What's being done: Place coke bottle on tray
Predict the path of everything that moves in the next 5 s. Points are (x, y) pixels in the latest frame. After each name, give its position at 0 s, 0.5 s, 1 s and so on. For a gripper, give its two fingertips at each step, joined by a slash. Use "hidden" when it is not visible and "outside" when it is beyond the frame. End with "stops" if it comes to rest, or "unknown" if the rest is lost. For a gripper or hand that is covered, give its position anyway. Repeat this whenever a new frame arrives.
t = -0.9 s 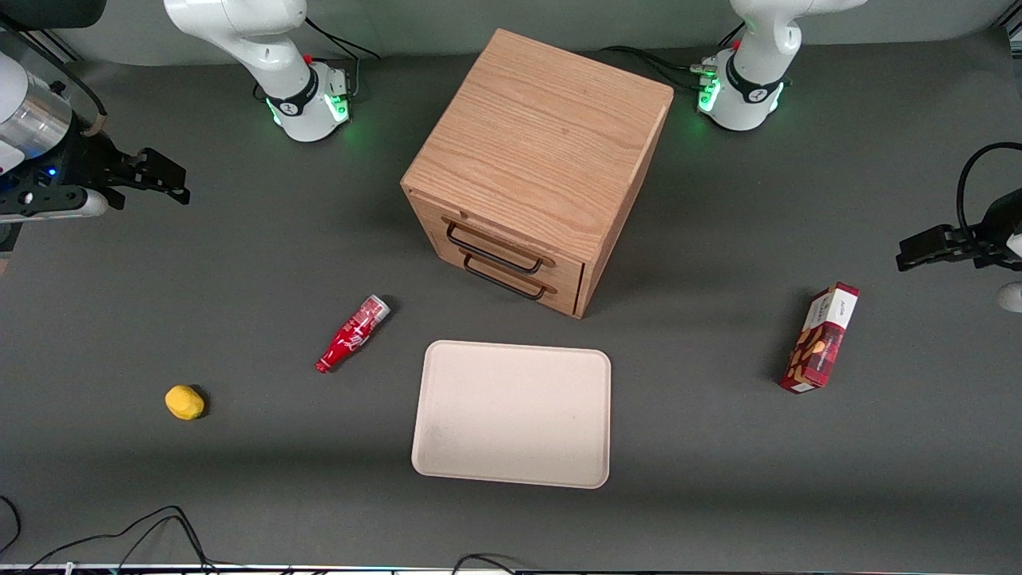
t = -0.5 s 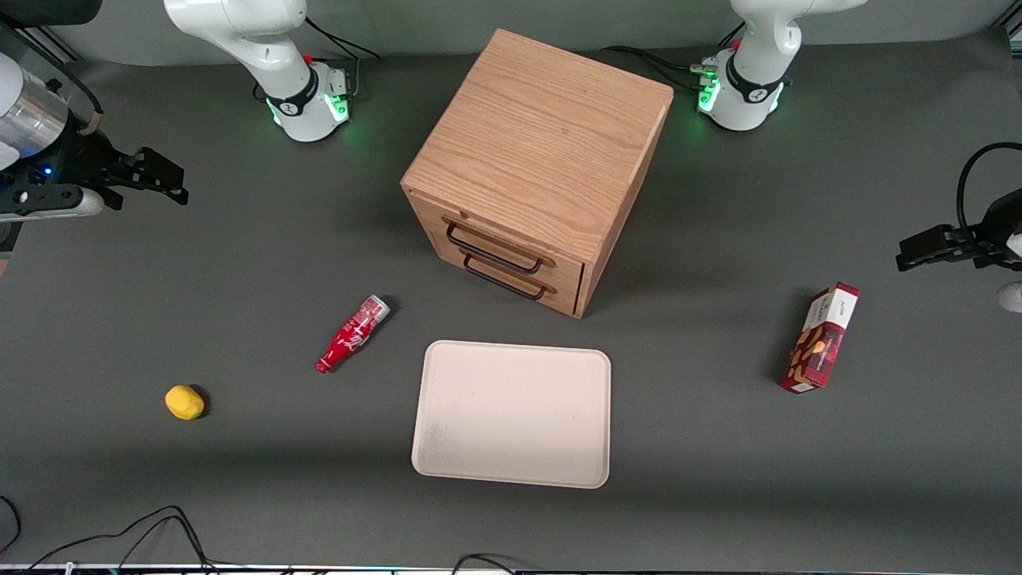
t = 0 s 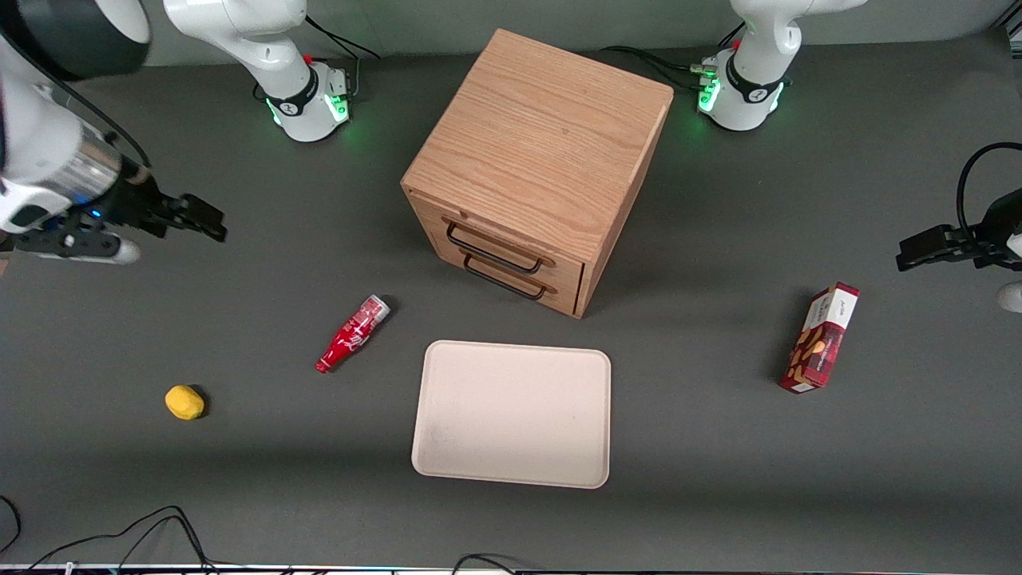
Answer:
red coke bottle: (355, 332) (355, 332) (355, 332) (355, 332) (347, 334) (326, 339) (305, 344) (321, 357) (417, 396) (438, 408) (441, 409)
gripper: (167, 232)/(222, 236) (269, 275)/(313, 294) (322, 297)/(355, 321) (341, 314)/(370, 338) (346, 322)/(370, 341) (346, 330)/(363, 343) (291, 337)/(316, 348) (311, 349)/(342, 354) (411, 392)/(439, 391) (430, 403)/(454, 402) (423, 410)/(455, 409)

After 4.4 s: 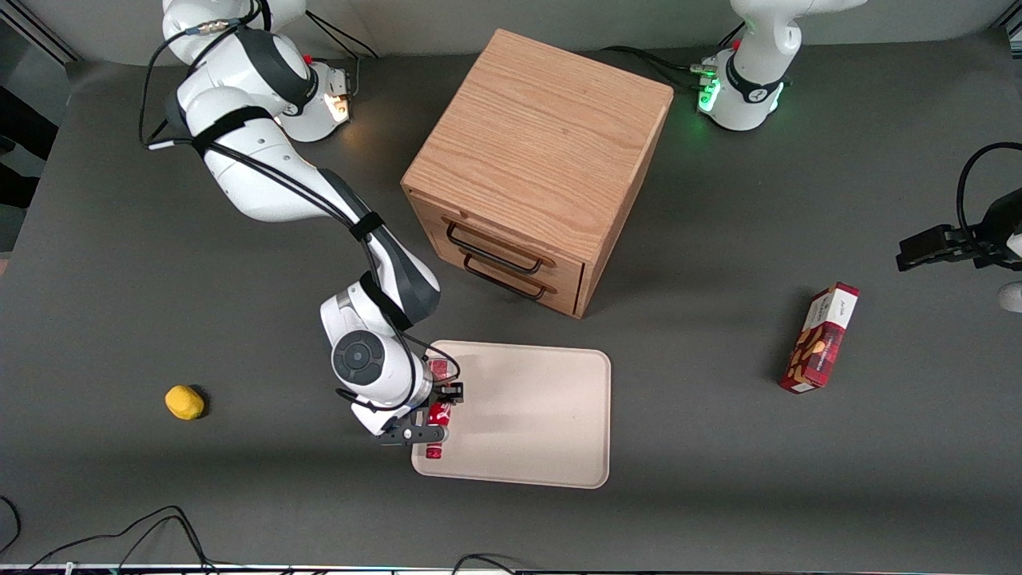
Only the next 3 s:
red coke bottle: (438, 407) (441, 409) (444, 411) (448, 412) (455, 412) stops
gripper: (428, 402)/(453, 401) (426, 410)/(454, 409) (415, 414)/(458, 413) (306, 398)/(358, 402) (144, 325)/(204, 333) (131, 264)/(185, 271) (138, 226)/(194, 229)

